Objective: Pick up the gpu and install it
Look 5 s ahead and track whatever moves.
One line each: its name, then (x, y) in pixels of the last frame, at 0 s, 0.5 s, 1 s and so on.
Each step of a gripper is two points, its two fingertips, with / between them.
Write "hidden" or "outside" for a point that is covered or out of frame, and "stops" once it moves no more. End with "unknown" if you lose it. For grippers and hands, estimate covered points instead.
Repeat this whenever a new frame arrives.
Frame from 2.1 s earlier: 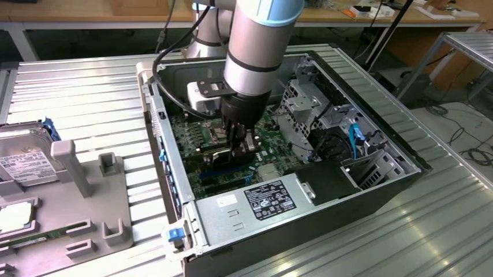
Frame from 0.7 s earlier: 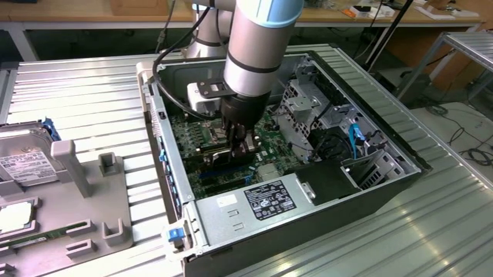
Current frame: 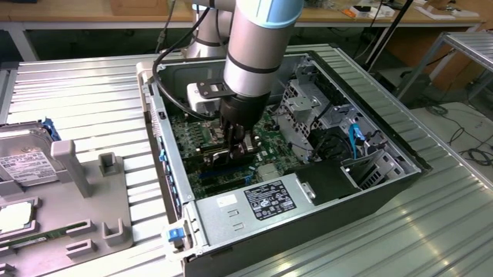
gripper: (228, 152)/(231, 159) (227, 151)/(231, 160) (227, 148)/(231, 157) (227, 147)/(231, 156) (229, 152)/(229, 152) (229, 152)/(229, 152) (229, 152)/(229, 152) (229, 152)/(229, 152) (227, 152)/(228, 152) (226, 151)/(227, 151) (220, 152)/(220, 152)

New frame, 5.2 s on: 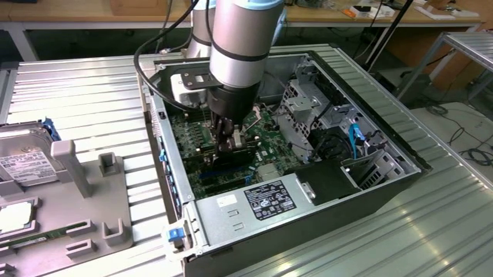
gripper: (220, 153)/(220, 153) (220, 155)/(220, 155) (220, 155)/(220, 155) (219, 154)/(219, 155) (212, 148)/(212, 148) (195, 150)/(195, 150) (186, 149)/(186, 149) (182, 146)/(182, 147) stops

